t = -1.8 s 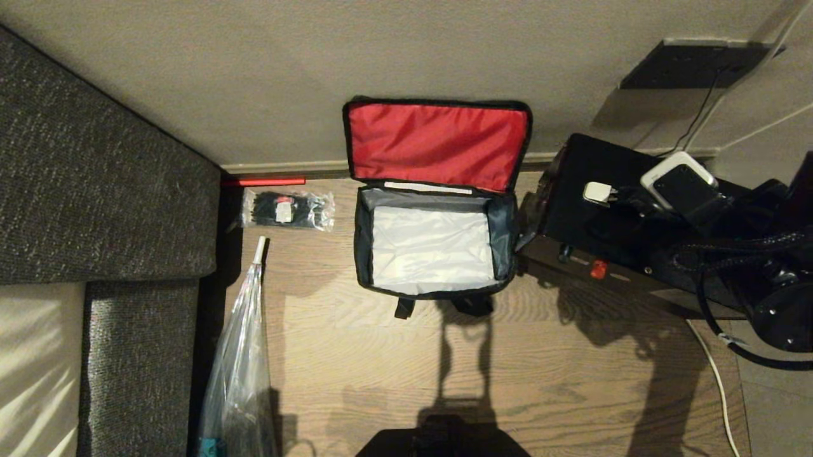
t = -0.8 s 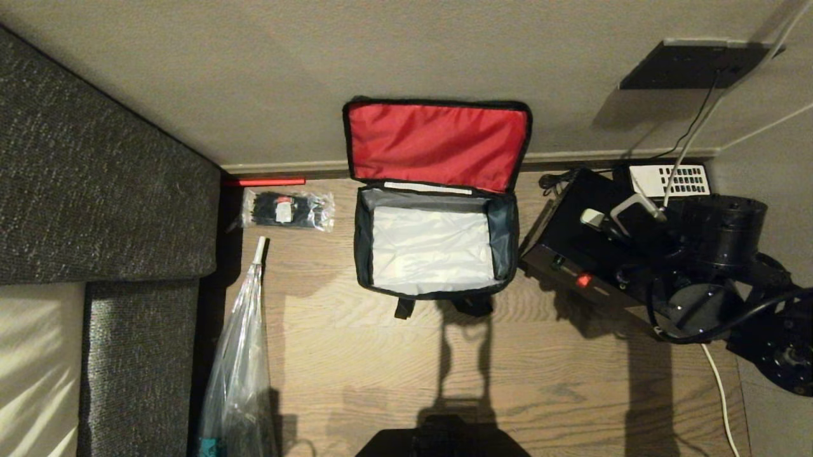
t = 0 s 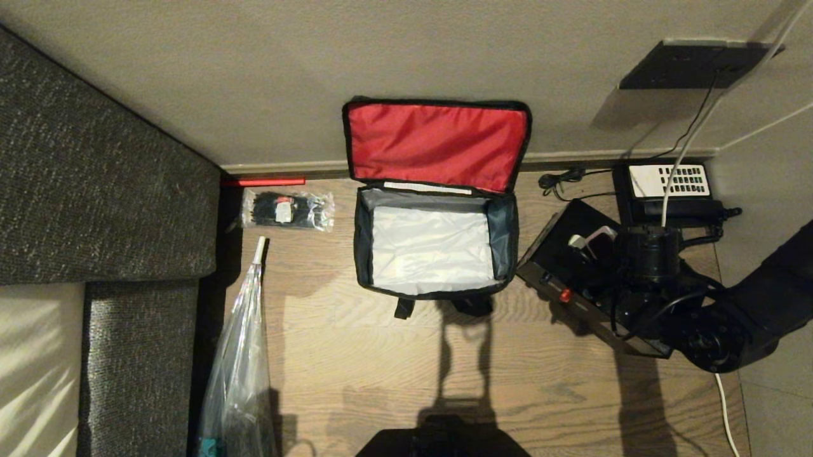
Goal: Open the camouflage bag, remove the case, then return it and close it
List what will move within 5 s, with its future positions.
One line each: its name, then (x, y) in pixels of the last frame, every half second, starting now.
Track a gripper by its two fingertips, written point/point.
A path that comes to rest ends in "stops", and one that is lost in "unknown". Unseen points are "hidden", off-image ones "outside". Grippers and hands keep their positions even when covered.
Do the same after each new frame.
robot's right gripper: (651, 264)/(655, 261) (643, 279)/(657, 268) (623, 317)/(655, 285) (648, 311)/(693, 274) (757, 332)/(759, 331) outside outside outside stops

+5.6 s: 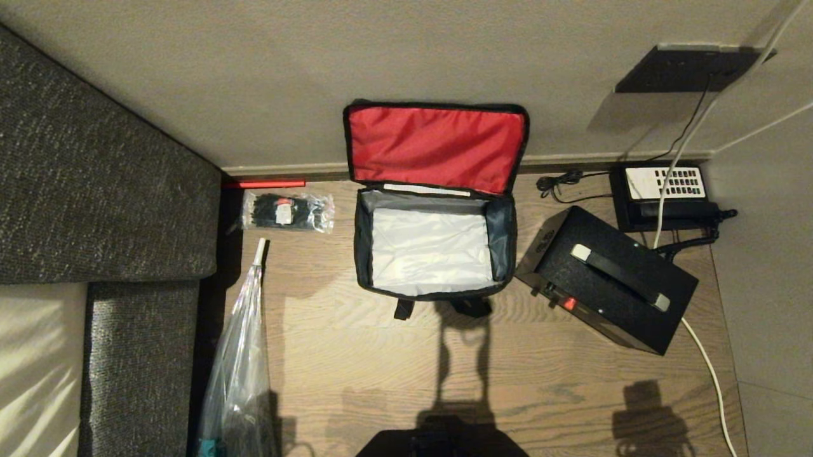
robot's right gripper: outside outside outside outside outside outside outside outside (694, 325)/(695, 324) (630, 311)/(652, 303) (633, 315)/(670, 282)

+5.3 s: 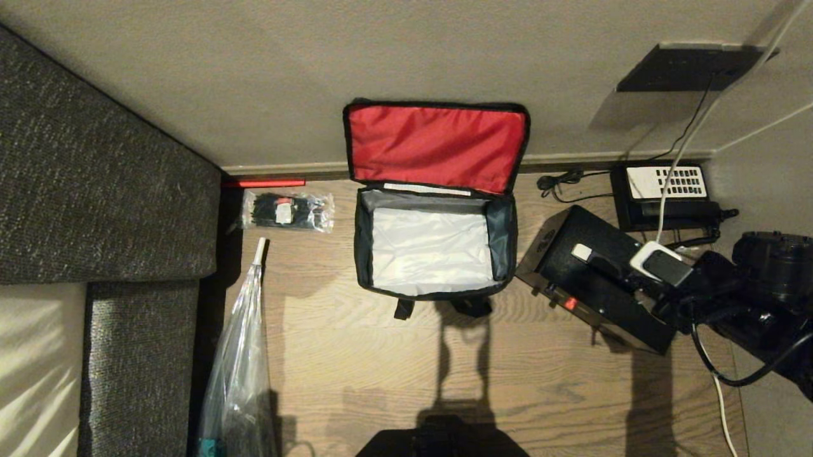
black case with handle: (607, 279) (607, 279) (607, 279) (607, 279) (607, 279) (607, 279) (608, 277) (612, 270) (617, 267) stops
robot's right gripper: (636, 293)/(673, 250) (654, 274)/(688, 225) (641, 290)/(679, 242) (614, 290)/(654, 245) (617, 283)/(655, 238) (619, 280)/(657, 236) (622, 268)/(663, 225) (626, 252)/(671, 209) (627, 240)/(673, 199) (633, 231)/(679, 191) (638, 229)/(684, 189)

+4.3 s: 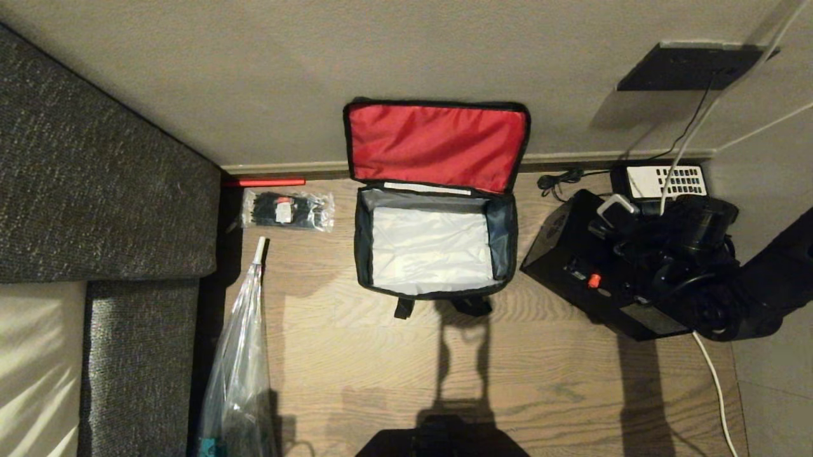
black case with handle: (620, 265) (622, 263) (622, 263) (621, 263) (619, 262) (622, 256) (630, 246) (637, 236) (606, 235) (565, 237) (521, 241)
robot's right gripper: (629, 235)/(676, 194) (639, 228)/(685, 188) (638, 232)/(683, 191) (647, 225)/(668, 206) (655, 225)/(659, 221) (653, 228)/(659, 223) (676, 216)/(682, 210) (687, 197)/(694, 189) (653, 210)/(660, 200) (593, 206)/(600, 195) (506, 198)/(511, 187)

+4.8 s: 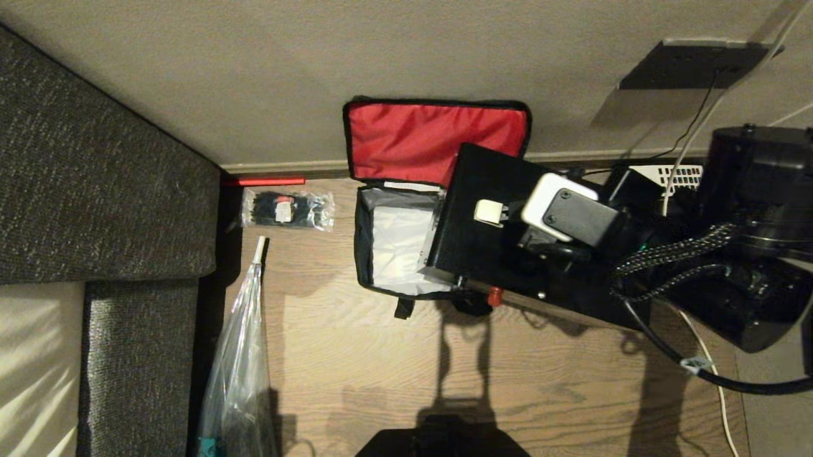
black case with handle: (540, 239) (492, 243) (464, 235) (459, 235) (458, 233) (465, 229) (473, 229) (469, 224) (466, 223) (466, 231) (463, 241)
camouflage bag with red lining: (436, 203) (436, 203) (436, 203) (437, 203) (438, 201) (447, 199) (457, 200) (460, 201) (461, 201) (463, 204) (465, 208)
robot's right gripper: (540, 202)/(546, 192) (467, 216)/(471, 204) (431, 213)/(434, 200) (427, 215)/(430, 204) (428, 207)/(430, 196) (442, 200)/(444, 189) (451, 211)/(453, 199) (445, 201)/(448, 189) (444, 200)/(447, 190) (447, 213)/(450, 203) (442, 225)/(445, 215)

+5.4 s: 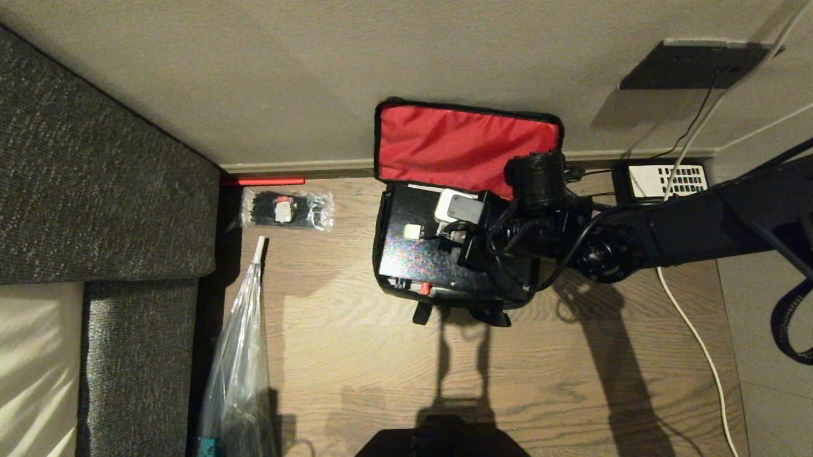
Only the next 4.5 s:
black case with handle: (460, 245) (453, 255) stops
robot's right gripper: (436, 230)/(438, 221) (433, 244)/(437, 233) (439, 271)/(449, 233) (505, 297)/(519, 253) (693, 361)/(694, 360) outside outside outside stops

